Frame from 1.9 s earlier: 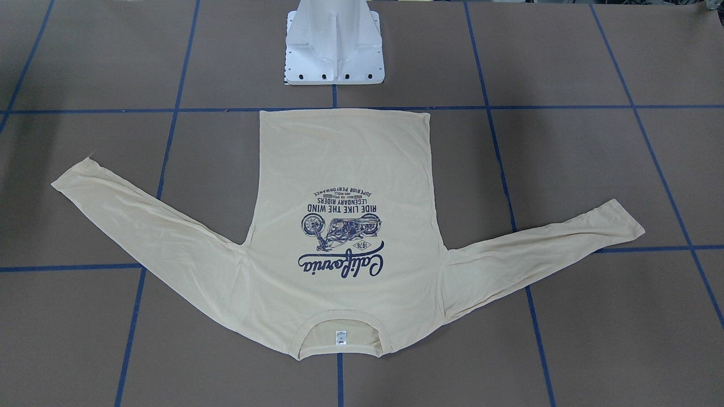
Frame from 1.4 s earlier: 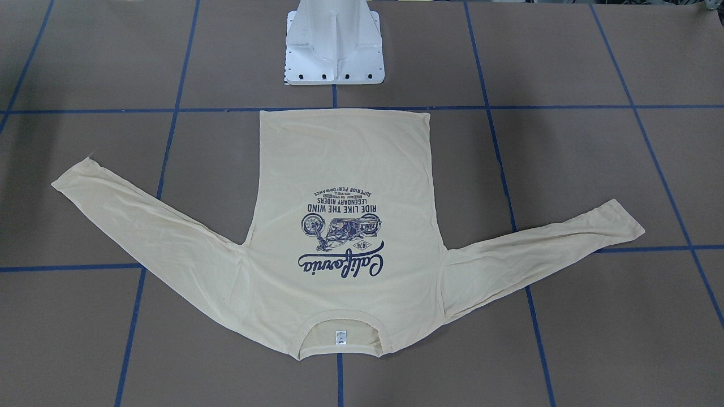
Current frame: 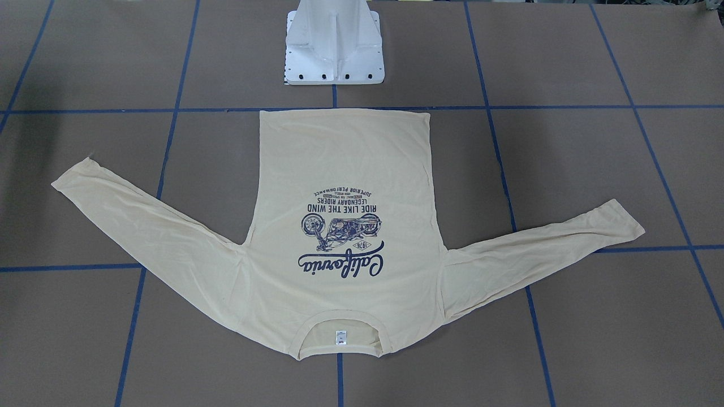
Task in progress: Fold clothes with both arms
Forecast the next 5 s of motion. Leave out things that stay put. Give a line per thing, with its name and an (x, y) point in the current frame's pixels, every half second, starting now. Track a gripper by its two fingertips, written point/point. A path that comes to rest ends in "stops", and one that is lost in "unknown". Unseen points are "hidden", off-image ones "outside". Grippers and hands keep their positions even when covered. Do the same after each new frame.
robot's right gripper: outside outside (42, 177)/(3, 182) (65, 185)/(36, 189) (71, 188)/(46, 192) (68, 188)/(44, 190) (68, 186)/(47, 189) (67, 186)/(51, 188) (62, 186)/(55, 186) (65, 183)/(65, 183) (100, 186)/(100, 186)

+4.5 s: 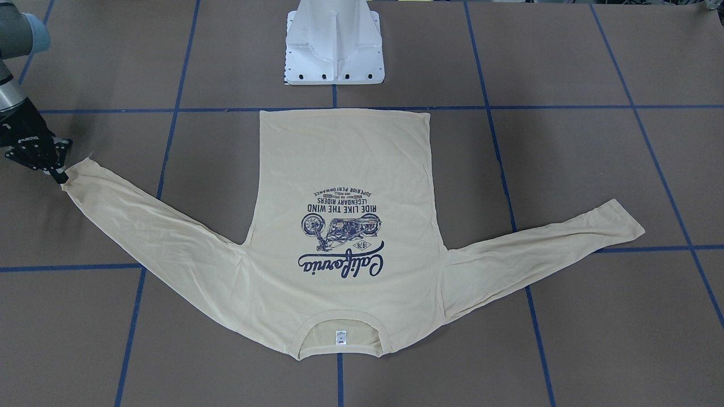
cream long-sleeve printed shirt: (342, 242) (347, 243) (353, 244) (359, 245) (363, 245) stops
robot's left gripper: outside outside outside outside outside outside outside outside (708, 224)/(658, 208) (677, 222)/(631, 207) (668, 214)/(626, 200)
robot's right gripper: (65, 183)/(65, 183) (101, 187)/(101, 187) (193, 215)/(193, 215) (312, 243)/(312, 243) (419, 246)/(419, 246) (467, 233)/(460, 232) (502, 227)/(452, 218) (441, 244)/(383, 236) (293, 244)/(237, 247) (110, 198)/(51, 209) (22, 173)/outside

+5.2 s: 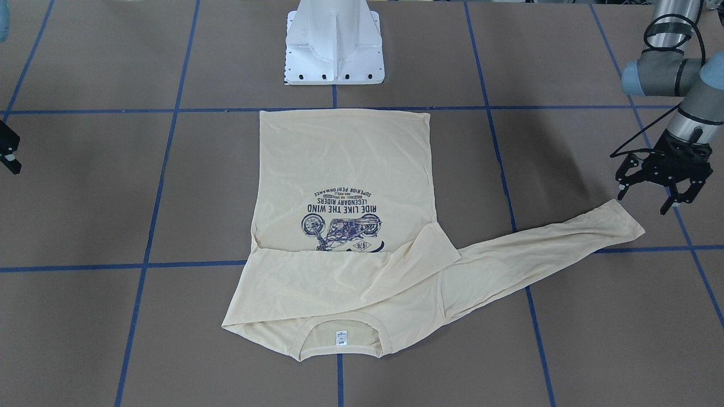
cream long-sleeve printed shirt: (366, 244) (366, 244) (366, 244) (366, 244) (366, 244) (366, 244) (366, 244) (362, 244) (358, 244) (354, 243) (349, 242)
robot's left gripper: (659, 213)/(619, 199) (641, 211)/(606, 198) (636, 211)/(606, 200) (630, 213)/(603, 202) (626, 213)/(605, 204) (621, 211)/(608, 207) (612, 208)/(612, 208) (588, 200)/(588, 200) (527, 220)/(527, 219) (409, 225)/(409, 225) (280, 227)/(280, 227)

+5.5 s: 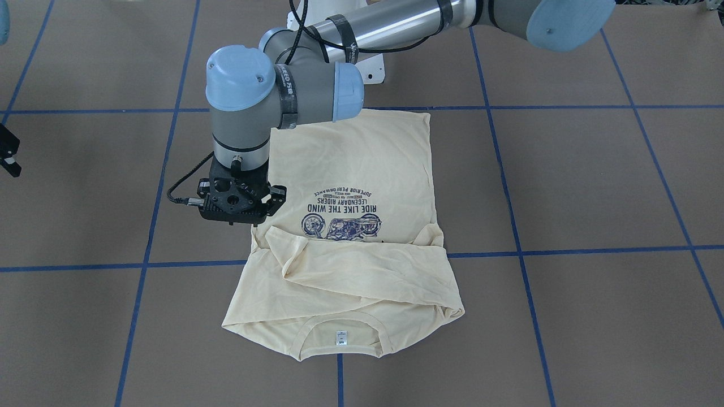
robot's left gripper: (254, 222)/(236, 221) (307, 222)/(262, 211) (415, 186)/(373, 171) (477, 145)/(437, 133) (453, 122)/(420, 115) (434, 117)/(415, 115) (430, 122)/(415, 121) (430, 122)/(416, 121) (429, 120)/(416, 118) (426, 119)/(418, 118) (421, 116)/(420, 116)
robot's right gripper: (17, 174)/outside (59, 179)/(3, 188) (170, 158)/(123, 162) (236, 122)/(195, 124) (245, 108)/(208, 109) (246, 109)/(208, 109) (247, 108)/(209, 109) (248, 108)/(210, 109) (248, 108)/(211, 109) (249, 108)/(211, 109) (257, 111)/(220, 111)

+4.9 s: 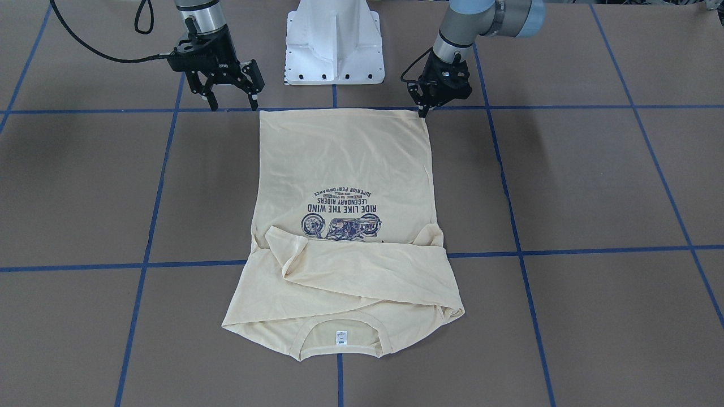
cream long-sleeve printed shirt: (344, 241) (344, 241) (344, 241) (344, 241) (344, 241) (344, 241) (343, 207) (344, 196) (346, 197) (349, 204) (351, 215)
robot's left gripper: (421, 117)/(421, 116) (419, 115)/(418, 115) (418, 115)/(418, 115) (418, 115)/(418, 115) (418, 115)/(418, 115) (416, 112)/(416, 112) (412, 67)/(412, 67) (418, 20)/(417, 20) (409, 74)/(409, 74) (427, 116)/(427, 116) (449, 139)/(448, 139)
robot's right gripper: (254, 110)/(217, 110) (269, 114)/(235, 113) (265, 115)/(250, 115) (268, 115)/(254, 115) (271, 116)/(258, 116) (269, 115)/(269, 115) (268, 84)/(267, 84) (252, 38)/(252, 38) (262, 84)/(262, 84) (252, 122)/(251, 122) (257, 151)/(257, 151)

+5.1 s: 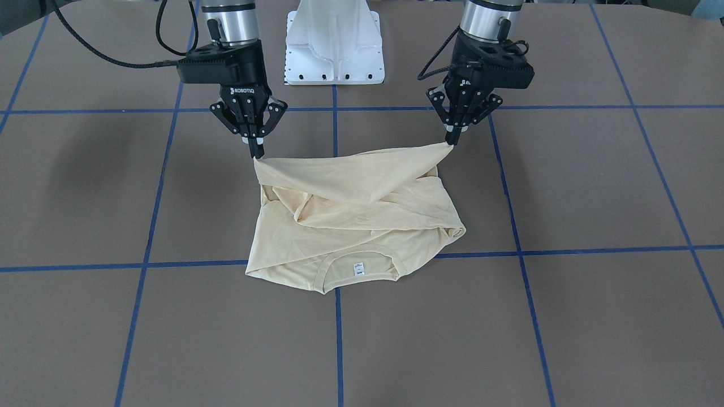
robot's left gripper: (450, 144)/(450, 144) (449, 209)/(449, 209) (456, 244)/(456, 244) (462, 249)/(462, 249) (473, 247)/(454, 247) (476, 210)/(435, 206) (446, 168)/(410, 163) (439, 162)/(406, 156) (430, 165)/(411, 162) (422, 165)/(420, 165) (442, 183)/(441, 183)
robot's right gripper: (258, 158)/(258, 158) (266, 216)/(266, 216) (266, 253)/(266, 253) (256, 264)/(255, 264) (260, 266)/(248, 264) (256, 253)/(215, 252) (211, 229)/(163, 232) stops

